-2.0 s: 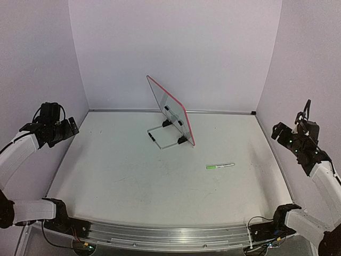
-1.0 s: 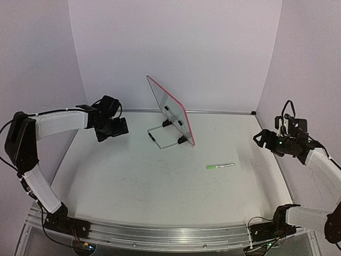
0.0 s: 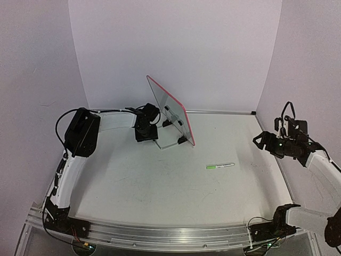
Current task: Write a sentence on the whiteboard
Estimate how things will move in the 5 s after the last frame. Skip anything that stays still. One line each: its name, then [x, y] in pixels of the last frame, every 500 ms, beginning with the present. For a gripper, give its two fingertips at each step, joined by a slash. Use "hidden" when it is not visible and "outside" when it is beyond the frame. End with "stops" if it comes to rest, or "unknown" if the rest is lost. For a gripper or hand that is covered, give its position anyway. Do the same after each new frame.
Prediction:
right gripper: [253, 141]/[254, 139] [253, 141]/[254, 139] [251, 142]/[252, 140] [244, 146]/[245, 144] [230, 155]/[231, 153] [230, 150]/[230, 148] [230, 147]/[230, 145] [230, 148]/[231, 146] [230, 148]/[231, 145] [225, 147]/[226, 144] [213, 143]/[214, 141]

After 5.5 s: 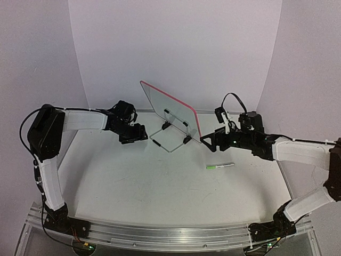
pink-framed whiteboard: [172, 111] [170, 111] [170, 112] [170, 113] [169, 116] [165, 122] [161, 129] stops
wire easel stand: [170, 133] [170, 133] [169, 134] [168, 134] [166, 136] [162, 137] stops
left gripper: [148, 139]/[145, 137] [141, 139]/[139, 137] [137, 137]/[135, 135] [133, 136]/[131, 134] [129, 133]/[127, 132] [123, 129]/[121, 127] [125, 127]/[123, 126] [135, 109]/[134, 108] [140, 108]/[139, 106] [146, 106]/[145, 104] [140, 117]/[139, 115]
right gripper: [200, 140]/[201, 138] [187, 139]/[188, 137] [187, 138]/[189, 136] [188, 137]/[190, 135] [185, 145]/[188, 143] [168, 165]/[173, 162] [155, 174]/[159, 172] [161, 171]/[165, 171] [170, 165]/[173, 164] [181, 158]/[182, 156] [177, 157]/[178, 154]

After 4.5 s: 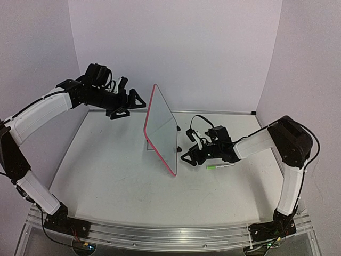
wire easel stand: [161, 136] [161, 136] [162, 136] [165, 136] [170, 137] [172, 137] [172, 137] stops
left gripper: [146, 106]/[145, 104] [140, 117]/[139, 115] [134, 123]/[133, 120] [128, 122]/[127, 120] [117, 126]/[116, 124] [125, 133]/[124, 131] [133, 131]/[131, 129] [139, 127]/[138, 124] [143, 126]/[142, 123] [144, 132]/[142, 130] [144, 139]/[143, 137]
right gripper: [181, 158]/[182, 156] [177, 157]/[178, 154] [175, 156]/[176, 154] [170, 160]/[172, 157] [165, 166]/[166, 163] [180, 153]/[181, 151] [192, 148]/[194, 146] [203, 146]/[204, 143] [209, 145]/[210, 142] [203, 148]/[205, 145] [197, 152]/[199, 147]

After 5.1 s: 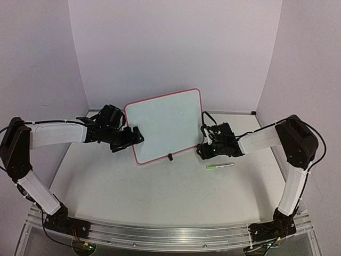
pink-framed whiteboard: [165, 126] [170, 125] [173, 124] [173, 124] [173, 123] [173, 123] [173, 123] [171, 129] [169, 135] [165, 140] [165, 140]
wire easel stand: [175, 137] [175, 137] [175, 137] [175, 137] [174, 136] [174, 136] [174, 136] [173, 142] [171, 149] [168, 153] [167, 154]
left gripper: [144, 140]/[143, 138] [153, 139]/[151, 137] [156, 140]/[154, 137] [148, 139]/[146, 137] [132, 136]/[131, 133] [129, 138]/[128, 136] [128, 141]/[127, 139] [125, 140]/[124, 138] [121, 138]/[120, 136] [115, 141]/[113, 139] [110, 141]/[109, 138]
right gripper: [197, 152]/[198, 147] [198, 156]/[199, 150] [197, 155]/[198, 148] [195, 154]/[198, 147] [194, 151]/[198, 146] [195, 148]/[199, 145] [196, 147]/[199, 145] [195, 155]/[198, 152] [193, 163]/[197, 160] [190, 167]/[194, 164] [204, 162]/[207, 158]

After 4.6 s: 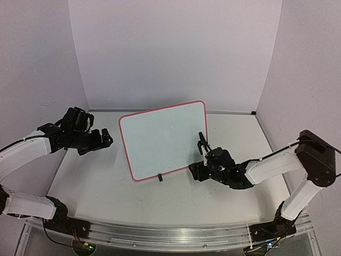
white marker pen: hidden hidden [222, 166] [222, 166] [222, 166] [221, 165] [222, 164] [227, 162] [224, 150] [208, 128] [196, 117]
green marker cap: hidden hidden [211, 167] [211, 167] [211, 168] [212, 168] [216, 171] [223, 172] [220, 161] [203, 141] [191, 132]
left gripper: [113, 142]/[112, 139] [109, 141]/[108, 138] [106, 139]/[105, 137] [107, 142]/[106, 140] [107, 144]/[106, 142] [107, 144]/[106, 141] [108, 145]/[107, 142] [113, 144]/[112, 141] [139, 137]/[138, 134] [179, 138]/[178, 134] [194, 140]/[191, 136]
right gripper: [189, 167]/[194, 164] [209, 160]/[212, 156] [223, 153]/[224, 149] [224, 159]/[222, 154] [225, 164]/[220, 157] [225, 164]/[219, 158] [224, 162]/[220, 157] [228, 158]/[224, 154] [225, 141]/[224, 138] [209, 116]/[212, 113] [199, 104]/[202, 101]

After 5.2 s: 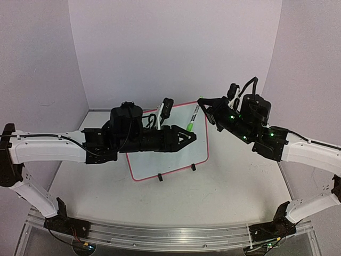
white marker pen: [194, 115] [194, 115] [194, 116] [191, 132] [186, 160] [186, 169] [185, 167] [185, 165] [185, 165] [187, 163] [193, 156]
green marker cap: [189, 130] [189, 130] [189, 131] [182, 145] [170, 169] [168, 174] stops
left gripper: [196, 138]/[191, 134] [195, 137]/[192, 134] [194, 138]/[192, 134] [186, 151]/[185, 148] [170, 176]/[170, 172] [167, 182]/[168, 177] [166, 180]/[167, 176] [167, 179]/[168, 175] [169, 179]/[169, 175] stops
right gripper: [198, 102]/[200, 99] [197, 102]/[200, 100] [197, 103]/[200, 101] [194, 117]/[198, 116] [188, 139]/[195, 145] [185, 152]/[188, 159] [182, 158]/[186, 164] [181, 159]/[185, 166] [181, 161]/[185, 167] [182, 162]/[185, 166] [190, 154]/[193, 158]

